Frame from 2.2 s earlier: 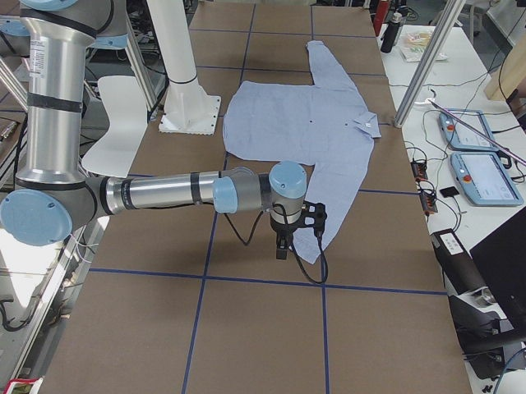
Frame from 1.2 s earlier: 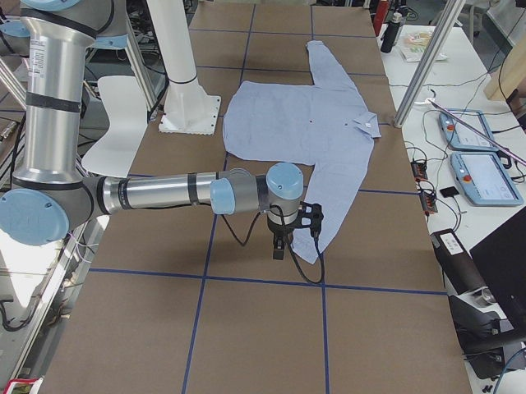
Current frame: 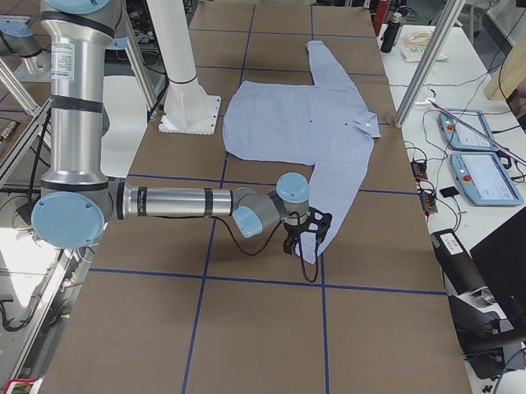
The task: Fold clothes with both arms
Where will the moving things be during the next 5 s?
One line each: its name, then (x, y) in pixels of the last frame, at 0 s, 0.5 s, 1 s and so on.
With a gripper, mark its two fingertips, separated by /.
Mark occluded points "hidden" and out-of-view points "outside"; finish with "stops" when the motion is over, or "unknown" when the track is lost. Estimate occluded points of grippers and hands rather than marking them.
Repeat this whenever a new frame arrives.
light blue shirt: (307, 136) (307, 136) (307, 136) (307, 136) (307, 136) (307, 134) (307, 132) (306, 128) (304, 124) (303, 120) (303, 119)
robot's right gripper: (302, 229)/(293, 250) (308, 228)/(296, 249) (304, 231)/(292, 250) (299, 234)/(289, 251) (298, 238)/(290, 250) (299, 238)/(298, 239) (313, 213)/(312, 214) (327, 154)/(327, 155) (333, 113)/(332, 114) (332, 96)/(332, 96) (330, 93)/(330, 94)

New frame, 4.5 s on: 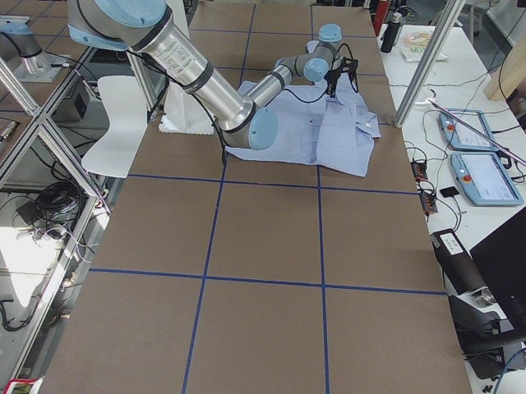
robot's left gripper: outside outside outside outside (324, 4)/(319, 9) (319, 21)/(316, 26) (315, 29)/(315, 34) (314, 36)/(314, 39) (312, 38)/(313, 41) stops
robot's right gripper: (332, 95)/(332, 96) (330, 93)/(330, 94) (328, 92)/(327, 93) (326, 83)/(324, 91) (330, 76)/(324, 90) (335, 102)/(329, 117) (334, 116)/(327, 131) stops

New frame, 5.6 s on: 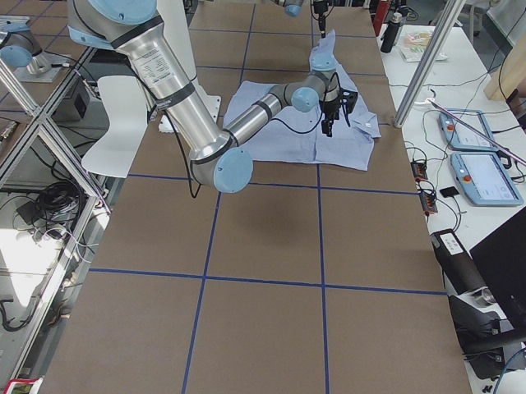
robot's left gripper: (326, 39)/(326, 39) (326, 66)/(326, 66) (322, 95)/(322, 95) (320, 103)/(320, 103) (315, 111)/(315, 111) (313, 115)/(312, 116) (312, 109)/(311, 112) (303, 88)/(301, 90) (294, 64)/(290, 65) (293, 60)/(288, 60) (293, 60)/(288, 60)
robot's right gripper: (336, 122)/(330, 137) (337, 139)/(332, 155) (337, 159)/(332, 176) (337, 162)/(332, 179) (337, 162)/(333, 180) (336, 166)/(331, 184) (333, 160)/(327, 177) (305, 137)/(296, 153) (272, 133)/(259, 147) (250, 140)/(236, 152) (243, 142)/(229, 154)

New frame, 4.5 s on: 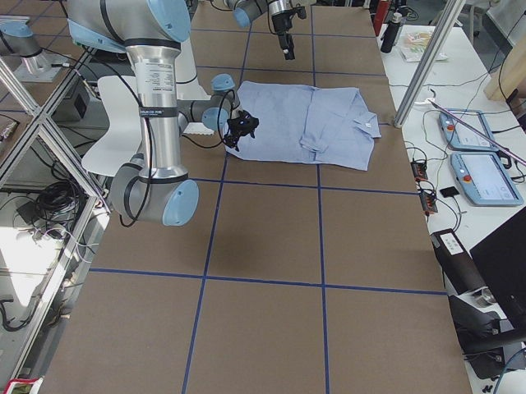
robot's left gripper: (293, 60)/(288, 60) (292, 60)/(288, 60) (293, 60)/(288, 61) (292, 61)/(288, 61) (289, 59)/(285, 60) (267, 64)/(267, 67) (249, 71)/(250, 77) (242, 76)/(244, 82) (242, 78)/(245, 84) stops
robot's right gripper: (249, 140)/(235, 152) (242, 143)/(229, 154) (236, 145)/(224, 155) (231, 151)/(226, 155) (229, 149)/(228, 149) stops

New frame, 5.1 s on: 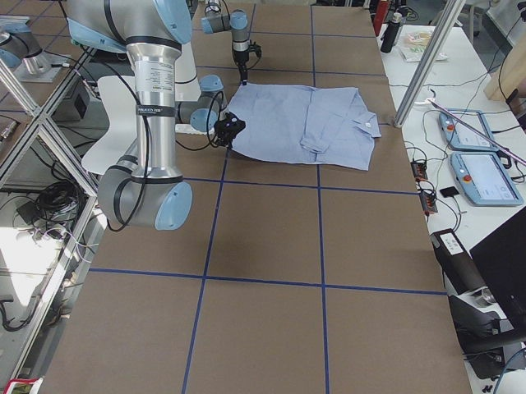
light blue shirt: (301, 125) (301, 125) (301, 125) (300, 123) (300, 121) (301, 120) (303, 119) (311, 118) (315, 118) (318, 118) (321, 119)
robot's left gripper: (243, 81)/(245, 85) (244, 83)/(244, 84) (244, 82)/(244, 82) (244, 78)/(244, 78) (239, 64)/(239, 64) (235, 58)/(235, 58) (255, 54)/(256, 54) (272, 40)/(273, 40) (282, 32)/(282, 32) (288, 29)/(288, 29) (305, 44)/(305, 44)
robot's right gripper: (230, 149)/(230, 149) (230, 150)/(230, 150) (231, 150)/(231, 150) (231, 148)/(231, 148) (229, 145)/(229, 145) (236, 136)/(235, 136) (261, 121)/(261, 122) (281, 114)/(280, 114) (294, 115)/(294, 115) (304, 113)/(303, 114) (317, 120)/(317, 120)

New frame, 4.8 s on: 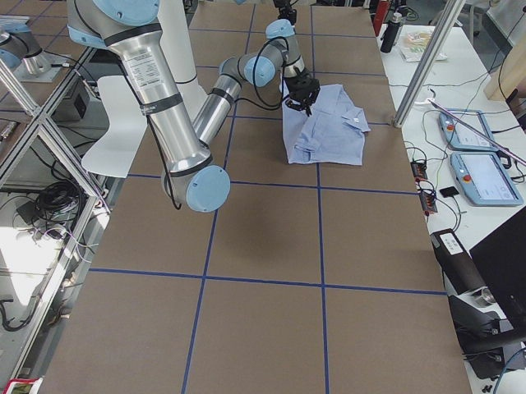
robot's left gripper: (297, 38)/(297, 38) (315, 53)/(315, 53) (327, 65)/(327, 65) (334, 74)/(334, 74) (343, 79)/(343, 79) (349, 73)/(351, 73) (345, 63)/(352, 62) (343, 60)/(349, 59) stops
robot's right gripper: (312, 117)/(311, 117) (327, 128)/(327, 129) (341, 142)/(340, 142) (349, 148)/(349, 148) (357, 153)/(353, 155) (370, 145)/(354, 155) (353, 135)/(335, 147) (321, 141)/(304, 151) (306, 149)/(289, 159) (299, 155)/(291, 159) (291, 155)/(291, 155)

